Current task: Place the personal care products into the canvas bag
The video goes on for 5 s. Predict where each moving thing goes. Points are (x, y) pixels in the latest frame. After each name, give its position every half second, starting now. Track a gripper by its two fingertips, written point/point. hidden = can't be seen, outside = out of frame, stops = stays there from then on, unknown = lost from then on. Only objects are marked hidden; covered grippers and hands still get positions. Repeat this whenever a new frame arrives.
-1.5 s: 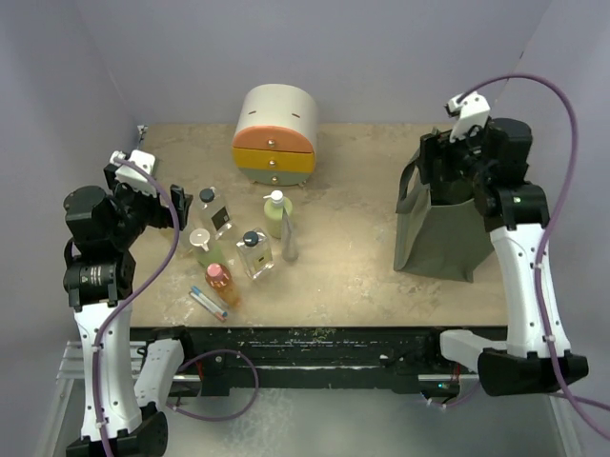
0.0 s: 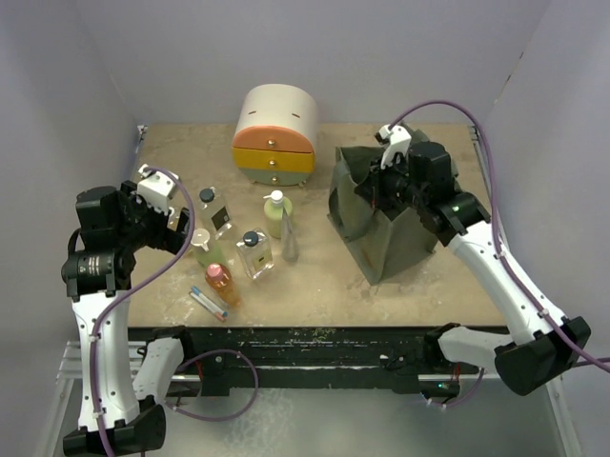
olive green canvas bag: (389, 207) (388, 206) (387, 205) (381, 208) (370, 213) stops
robot's left gripper: (154, 210)/(190, 228) (158, 210)/(193, 228) (160, 208)/(195, 227) (161, 210)/(196, 229) (162, 210)/(196, 229) (161, 211)/(195, 229) (153, 207)/(188, 222) (157, 195)/(191, 210) (157, 194)/(190, 209) (148, 195)/(184, 208) (146, 197)/(183, 207)
robot's right gripper: (357, 188)/(357, 188) (342, 189)/(369, 168) (384, 228)/(402, 186) (379, 230)/(382, 209) (352, 233)/(352, 231) (335, 242)/(344, 207) (337, 212)/(351, 172) (340, 214)/(355, 173) (314, 191)/(327, 150) (266, 228)/(267, 188) (260, 253)/(251, 216)

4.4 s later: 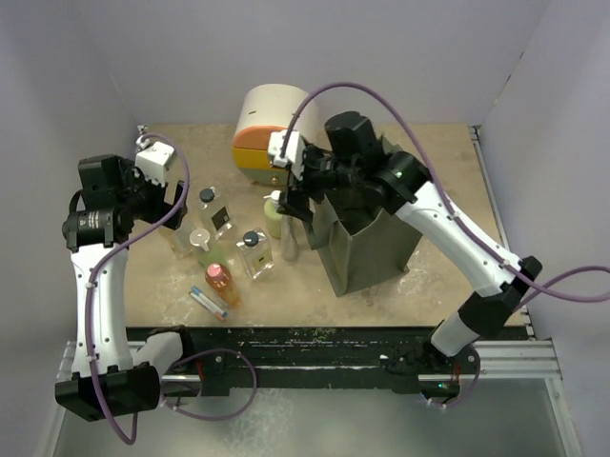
clear square bottle with yellow label: (254, 253) (254, 253) (254, 253) (255, 253) (256, 252) (255, 244) (273, 213) (328, 161) (392, 154) (389, 161) (386, 168)
robot's left gripper: (151, 194)/(186, 209) (148, 197)/(184, 208) (144, 197)/(181, 207) (143, 198)/(181, 207) (145, 199)/(182, 208) (149, 198)/(186, 208) (152, 198)/(188, 208) (152, 196)/(188, 206) (186, 172)/(216, 194) (278, 157)/(290, 195) (365, 220)/(357, 261)
robot's right gripper: (278, 209)/(284, 169) (258, 250)/(252, 212) (257, 256)/(247, 222) (257, 260)/(248, 239) (258, 260)/(252, 244) (261, 249)/(255, 229) (275, 224)/(271, 201) (341, 156)/(350, 132) (389, 156)/(405, 138) (383, 166)/(398, 153) (381, 166)/(396, 155)

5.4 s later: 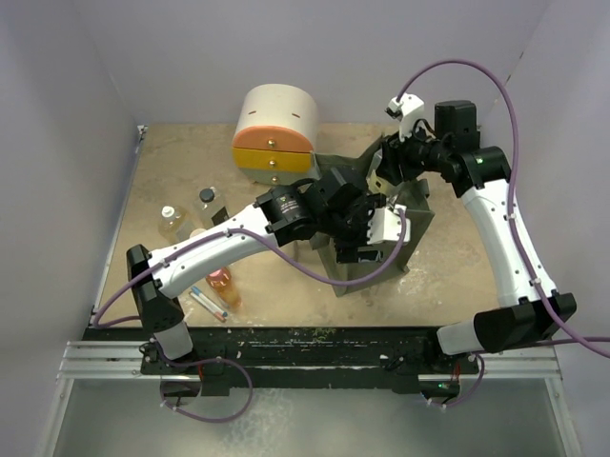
clear square bottle with yellow label: (384, 173) (381, 185) (379, 191) (377, 197) (376, 202) (375, 205) stops
robot's left gripper: (372, 224)/(370, 258) (363, 252)/(361, 260) (360, 262)/(358, 268) (360, 256)/(359, 261) (362, 255)/(361, 259) (362, 256)/(361, 260) (362, 253)/(361, 257) (362, 246)/(360, 259) (361, 240)/(358, 263) (360, 233)/(357, 265) (359, 226)/(356, 266)
robot's right gripper: (379, 170)/(393, 159) (375, 171)/(390, 161) (371, 172)/(387, 164) (367, 181)/(383, 174) (366, 192)/(381, 186) (367, 195)/(382, 189) (366, 198)/(380, 192) (363, 192)/(383, 182) (362, 189)/(386, 177) (361, 188)/(385, 175) (358, 189)/(383, 173)

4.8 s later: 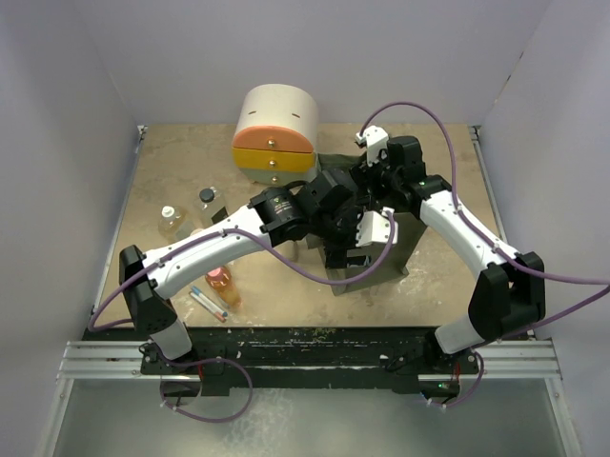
clear square bottle with black label: (215, 212) (215, 212) (215, 212) (215, 212) (215, 212) (215, 212) (215, 212) (215, 212) (219, 213) (227, 220) (239, 234)
robot's left gripper: (361, 228)/(358, 265) (357, 223)/(352, 264) (355, 220)/(349, 261) (341, 204)/(337, 248) (284, 170)/(293, 213) (198, 158)/(229, 183) (191, 177)/(222, 196) (203, 196)/(223, 209) (209, 198)/(222, 208) (232, 204)/(243, 215) (230, 219)/(241, 230)
robot's right gripper: (358, 189)/(382, 174) (358, 189)/(384, 171) (358, 183)/(384, 163) (359, 174)/(386, 153) (362, 165)/(387, 135) (349, 179)/(368, 144) (356, 195)/(373, 157) (364, 210)/(380, 172) (365, 213)/(381, 177) (367, 213)/(383, 177) (345, 191)/(358, 156)

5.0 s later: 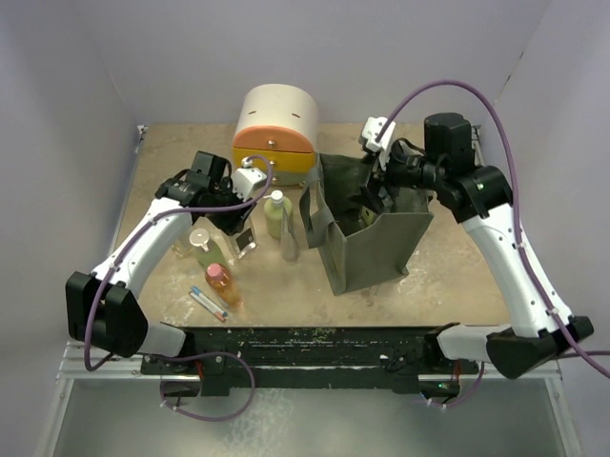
robot's left gripper: (231, 218)/(242, 229) (230, 220)/(242, 233) (224, 219)/(244, 241) (184, 199)/(216, 218) (152, 188)/(190, 200) stops
robot's right gripper: (348, 195)/(361, 161) (311, 170)/(323, 138) (297, 166)/(309, 135) (277, 166)/(289, 135) (271, 198)/(278, 169) (276, 207)/(283, 180) (277, 209)/(281, 190) (277, 208)/(281, 191) (277, 208)/(280, 193) stops

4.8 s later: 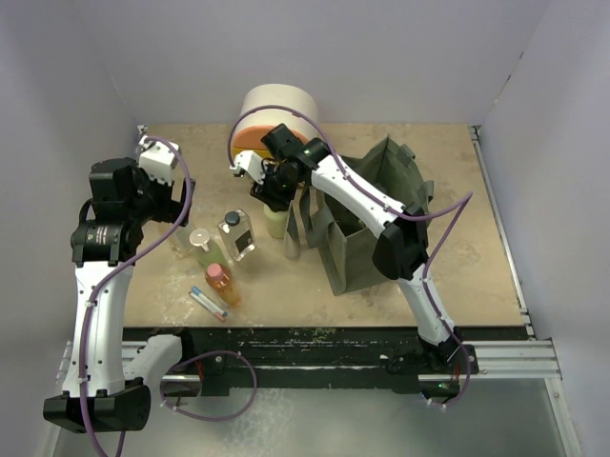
pale green pump bottle: (277, 214) (277, 214) (277, 211) (273, 172) (306, 150) (365, 158) (371, 172) (367, 183) (358, 191) (354, 195) (356, 197)
robot's left gripper: (152, 189)/(190, 202) (152, 189)/(190, 202) (153, 189)/(191, 202) (153, 186)/(191, 199) (168, 181)/(202, 198) (217, 164)/(242, 193) (306, 176)/(310, 215) (354, 219)/(344, 255) (351, 233)/(346, 251) (348, 243)/(348, 244) (345, 247)/(345, 247)
robot's right gripper: (274, 210)/(277, 195) (275, 207)/(277, 198) (275, 205)/(278, 195) (272, 167)/(275, 155) (305, 143)/(311, 128) (352, 141)/(360, 127) (364, 160)/(371, 148) (359, 165)/(367, 154) (345, 174)/(351, 165) (343, 185)/(348, 176) (348, 184)/(352, 174)

